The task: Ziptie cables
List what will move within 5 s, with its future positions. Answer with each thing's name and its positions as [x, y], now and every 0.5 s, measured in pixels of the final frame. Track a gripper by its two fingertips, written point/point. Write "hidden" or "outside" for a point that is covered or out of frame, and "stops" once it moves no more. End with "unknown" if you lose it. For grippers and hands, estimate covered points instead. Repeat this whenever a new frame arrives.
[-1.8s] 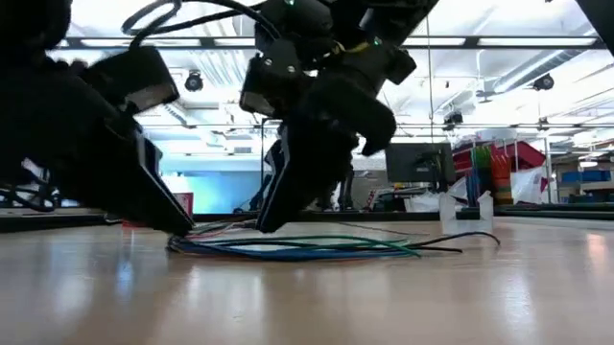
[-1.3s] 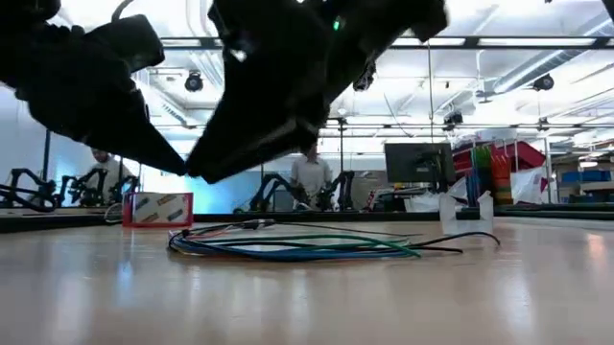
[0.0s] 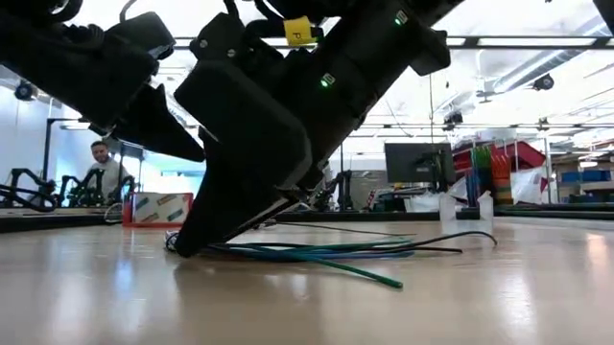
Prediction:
multicolored wire bundle: [307, 248] [307, 248] [309, 245] [310, 236] [311, 226] [311, 218] [307, 216] [303, 214] [299, 212] [296, 209] [290, 197]
left gripper: [201, 161]/[205, 153] [202, 160]/[206, 153] [204, 159]/[209, 151] [202, 181]/[213, 171] [200, 204]/[217, 190] [203, 226]/[221, 211] [224, 250]/[230, 237] [219, 245]/[226, 232] [215, 240]/[222, 229] [213, 233]/[221, 223] [212, 211]/[221, 200]
right gripper: [184, 257]/[177, 247] [183, 262]/[175, 250] [220, 256]/[213, 248] [240, 237]/[233, 230] [260, 219]/[253, 211] [276, 203]/[268, 196] [273, 200]/[266, 192] [259, 205]/[251, 196] [258, 214]/[250, 206] [303, 235]/[296, 227] [310, 229]/[303, 219]

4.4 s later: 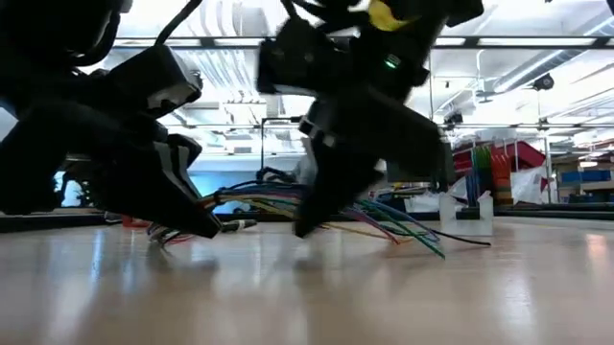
multicolored wire bundle: [297, 211] [291, 200] [285, 188] [273, 184] [247, 183] [193, 173] [156, 155] [134, 146] [142, 141] [167, 120] [202, 96]
white slotted cable duct: [466, 214] [466, 214] [466, 214] [466, 214] [466, 214] [454, 212] [403, 204] [355, 205] [328, 214] stops
left gripper: [213, 238]/[222, 227] [212, 215]/[221, 205] [211, 193]/[220, 182] [201, 183]/[210, 173] [175, 181]/[184, 171] [111, 161]/[122, 148] [45, 99]/[58, 79] [5, 67]/[18, 47] [31, 78]/[43, 66] [91, 68]/[101, 60] [142, 26]/[152, 19]
right gripper: [301, 237]/[295, 228] [309, 230]/[301, 221] [316, 223]/[308, 214] [370, 202]/[349, 194] [439, 185]/[405, 179] [428, 212]/[406, 205] [330, 191]/[315, 182] [256, 185]/[248, 176] [251, 154]/[245, 148] [284, 72]/[276, 68] [297, 21]/[289, 19]

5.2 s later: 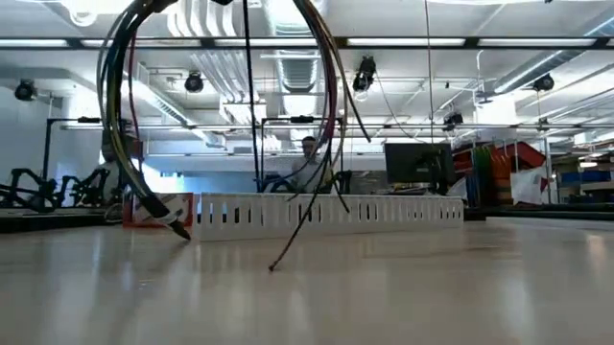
multicolored wire bundle: [216, 86] [235, 86] [288, 81] [323, 93] [358, 104] [379, 110] [373, 109] [331, 101] [317, 159] [312, 194] [307, 206]
left gripper: [163, 10]/[173, 2] [249, 32]/[257, 23] [319, 37]/[328, 27] [341, 85]/[348, 75] [362, 132]/[369, 123] [375, 177]/[380, 167] [348, 191]/[355, 182] [273, 127]/[279, 121] [250, 178]/[257, 172] [238, 212]/[247, 207] [228, 215]/[237, 211]
right gripper: [302, 0]/[295, 0] [306, 64]/[298, 58] [387, 82]/[380, 76] [397, 71]/[391, 65] [407, 60]/[401, 54] [409, 49]/[403, 43] [409, 51]/[403, 45] [412, 82]/[405, 78] [417, 154]/[408, 150] [420, 199]/[411, 196] [423, 199]/[407, 195]

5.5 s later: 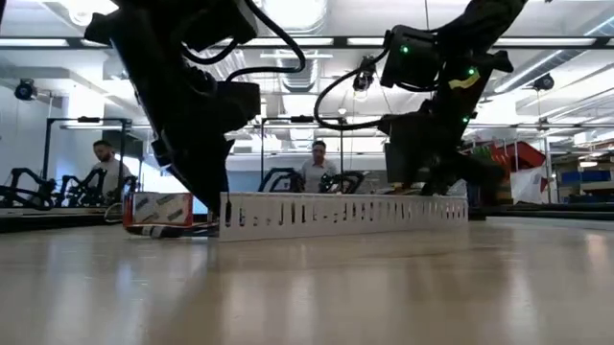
multicolored wire bundle: [302, 218] [312, 217] [312, 217] [315, 217] [324, 217] [336, 217] [327, 214] [320, 214] [316, 213] [313, 211] [310, 210]
white slotted cable duct: [341, 214] [351, 214] [351, 214] [352, 214] [353, 214] [355, 214] [341, 213] [333, 213] [325, 212] [317, 210] [309, 209]
left gripper: [219, 218]/[227, 215] [261, 181]/[269, 173] [289, 189]/[295, 180] [287, 221]/[284, 207] [282, 239]/[275, 224] [275, 239]/[269, 226] [250, 239]/[246, 226] [233, 240]/[230, 226] [217, 238]/[217, 225] [201, 237]/[203, 224] [185, 235]/[190, 223]
right gripper: [425, 199]/[403, 194] [427, 203]/[417, 199] [427, 203]/[417, 199] [429, 204]/[420, 201] [440, 205]/[432, 201] [455, 205]/[446, 201] [452, 190]/[441, 187] [454, 191]/[444, 188] [459, 196]/[450, 193] [465, 202]/[456, 198] [471, 208]/[461, 203]

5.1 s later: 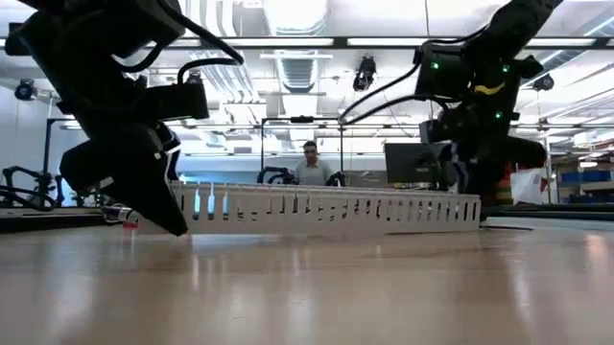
multicolored wire bundle: [309, 210] [301, 213] [293, 215] [278, 216] [230, 218] [206, 199] [191, 195] [170, 201] [164, 201] [175, 198] [185, 195]
white slotted cable duct: [307, 209] [293, 213] [283, 215] [271, 216] [216, 218] [199, 198] [183, 192] [163, 197] [160, 197] [170, 194] [180, 190]
left gripper: [181, 235]/[187, 223] [164, 241]/[171, 229] [153, 243]/[160, 231] [104, 246]/[112, 233] [40, 250]/[56, 236] [24, 208]/[45, 199] [7, 196]/[30, 189] [0, 208]/[9, 199] [12, 203]/[13, 192] [31, 188]/[35, 175] [50, 172]/[57, 157]
right gripper: [472, 209]/[462, 204] [467, 216]/[457, 210] [462, 222]/[453, 216] [454, 206]/[442, 199] [464, 215]/[454, 208] [446, 208]/[436, 201] [419, 215]/[412, 208] [388, 205]/[382, 199] [378, 187]/[372, 181] [382, 177]/[376, 171] [386, 167]/[380, 160]

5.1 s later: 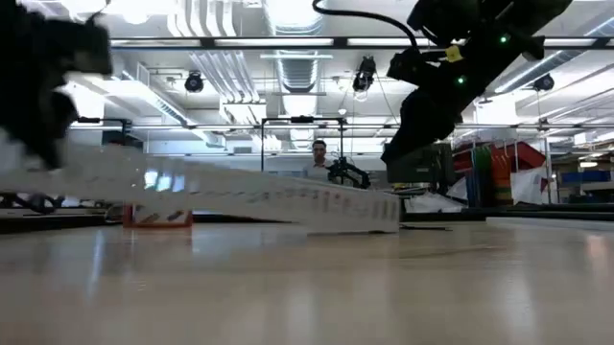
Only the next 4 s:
multicolored wire bundle: [187, 195] [209, 204] [230, 214] [248, 221] stops
white slotted cable duct: [182, 190] [207, 200] [232, 210] [252, 218] [252, 218] [252, 218] [252, 218] [251, 217] [246, 217]
long white duct cover: [555, 223] [555, 223] [555, 223] [555, 223] [555, 223] [555, 223] [555, 223] [549, 224] [528, 226]
left gripper: [54, 169]/[61, 153] [100, 190]/[107, 177] [146, 211]/[153, 201] [174, 231]/[181, 222] [130, 247]/[139, 238] [6, 245]/[46, 238] [75, 185]/[88, 179] [121, 173]/[129, 166] [99, 228]/[107, 219]
right gripper: [387, 165]/[381, 158] [389, 163]/[383, 157] [391, 162]/[386, 155] [398, 162]/[393, 155] [424, 167]/[418, 161] [503, 196]/[476, 205] [530, 214]/[482, 217] [517, 216]/[473, 216] [483, 213]/[442, 201]

